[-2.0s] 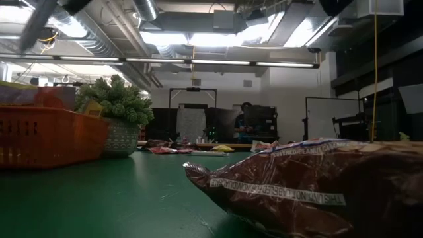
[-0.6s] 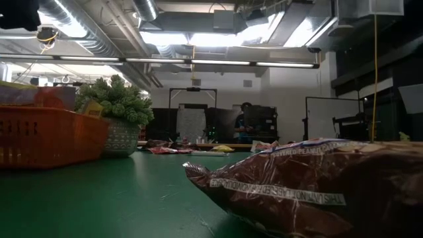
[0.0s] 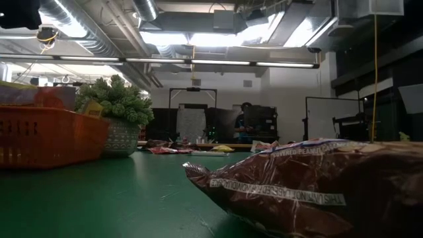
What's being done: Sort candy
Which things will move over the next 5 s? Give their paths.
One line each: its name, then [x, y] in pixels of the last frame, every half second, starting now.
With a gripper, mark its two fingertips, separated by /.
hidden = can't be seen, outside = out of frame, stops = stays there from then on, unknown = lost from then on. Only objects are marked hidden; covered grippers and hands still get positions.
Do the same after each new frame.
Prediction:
red Skittles packet: hidden hidden hidden hidden hidden hidden hidden [385, 135] [336, 113] [278, 97] [251, 85]
robot's left gripper: [30, 25]/[25, 13] [34, 26]/[30, 14] [34, 26]/[30, 14] [34, 26]/[30, 14] [34, 26]/[30, 14] [42, 23]/[38, 10] [44, 41]/[40, 30] [79, 7]/outside [130, 14]/outside [172, 58]/[165, 33] [201, 66]/[198, 39]
robot's right gripper: outside outside outside outside outside outside outside outside [359, 100]/[359, 101] [304, 92]/[304, 92] [287, 85]/[287, 85]

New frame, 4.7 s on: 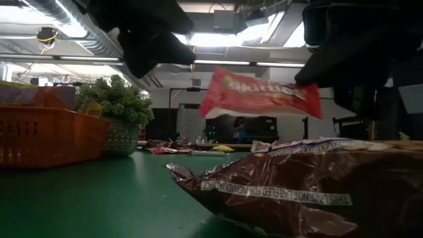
red Skittles packet: [260, 95] [244, 78] [233, 68] [229, 70] [227, 70] hidden hidden hidden hidden hidden hidden
robot's left gripper: [195, 55]/[191, 27] [204, 64]/[201, 36] [211, 62]/[209, 38] [210, 52]/[210, 51] [197, 45]/[197, 45] outside outside outside outside outside outside
robot's right gripper: [295, 88]/[295, 88] [283, 82]/[283, 83] [270, 73]/[270, 73] [268, 73]/[268, 74] [266, 62]/[270, 83] [282, 80]/[287, 110] [285, 86]/[289, 114] [286, 85]/[291, 114] [293, 74]/[295, 107] outside/[395, 54] outside/[401, 44]

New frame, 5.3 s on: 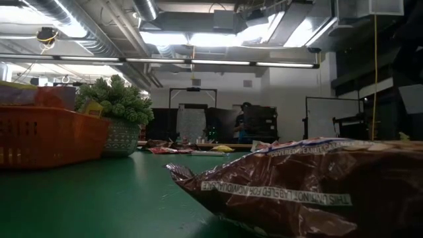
robot's left gripper: outside outside [265, 42]/outside [328, 113]/[297, 86] [301, 172]/[269, 169] [301, 162]/[283, 155] outside outside outside outside [44, 51]/[6, 22]
robot's right gripper: outside/[401, 44] outside/[401, 45] outside/[401, 47] outside/[401, 46] outside/[401, 47] outside/[401, 47] outside/[401, 47] outside/[401, 47] outside/[401, 47] outside/[401, 47] outside/[379, 43]

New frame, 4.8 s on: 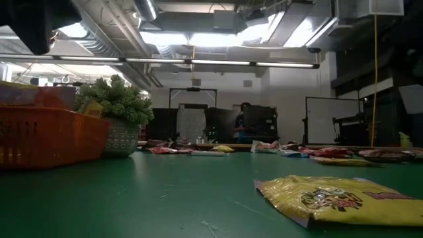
yellow candy packet: [342, 201] [342, 201] [342, 199] [343, 196] [343, 194] [292, 158] [206, 100] [133, 66] [76, 43] [56, 41] hidden
robot's left gripper: [38, 49]/outside [41, 51]/[1, 21] [34, 50]/outside [36, 50]/outside [37, 50]/outside [40, 47]/outside [63, 11]/outside outside outside outside outside
robot's right gripper: outside/[388, 47] outside/[359, 50] [382, 54]/[315, 101] [401, 213]/[313, 175] outside/[325, 203] [349, 216]/[324, 203] [213, 105]/[212, 107] [125, 45]/[129, 49] [64, 45]/[69, 50] [50, 38]/[72, 58] [105, 44]/[124, 62]

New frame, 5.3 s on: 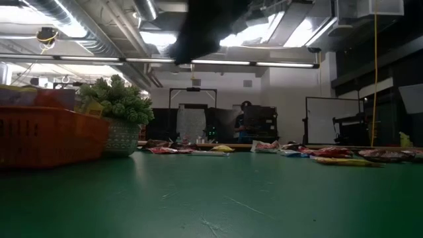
thin white and teal candy bar: [209, 153] [209, 153] [209, 153] [209, 153] [209, 153] [208, 151] [199, 135] [181, 99] [166, 67] [164, 65] [156, 70]
robot's left gripper: outside outside [130, 20]/[124, 12] [139, 62]/[133, 55] [141, 79]/[135, 73] [140, 79]/[135, 72] [146, 74]/[142, 66] [156, 67]/[150, 65] [160, 62]/[154, 63] stops
robot's right gripper: [169, 57]/[175, 66] [210, 87]/[214, 90] [218, 132]/[223, 131] [215, 151]/[219, 149] [217, 156]/[221, 155] [217, 156]/[219, 155] [207, 137]/[209, 138] [187, 91]/[188, 96] [177, 65]/[178, 73] [175, 63]/[176, 71] [175, 61]/[176, 72]

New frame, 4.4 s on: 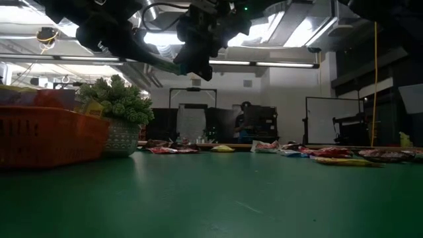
thin white and teal candy bar: [165, 64] [157, 69] [150, 74] hidden hidden hidden hidden hidden hidden hidden hidden
yellow candy packet: [344, 161] [344, 161] [344, 161] [344, 161] [344, 161] [344, 161] [344, 161] [344, 161] [344, 161] [344, 161] [333, 156]
robot's left gripper: [160, 61]/[156, 61] [159, 61]/[157, 61] [139, 68]/[138, 67] [13, 31]/[10, 23] [2, 75]/[2, 70] [26, 79]/[28, 74] [87, 61]/[88, 53] [88, 60]/[89, 52] [99, 59]/[100, 52] [113, 49]/[115, 42] [115, 51]/[117, 45]
robot's right gripper: [175, 63]/[176, 71] [175, 62]/[176, 72] [186, 72]/[190, 88] [192, 76]/[197, 92] [193, 76]/[197, 92] [226, 83]/[228, 99] [276, 98]/[269, 113] [325, 92]/[311, 109] [357, 140]/[348, 145] [350, 160]/[342, 162] [353, 169]/[346, 169]

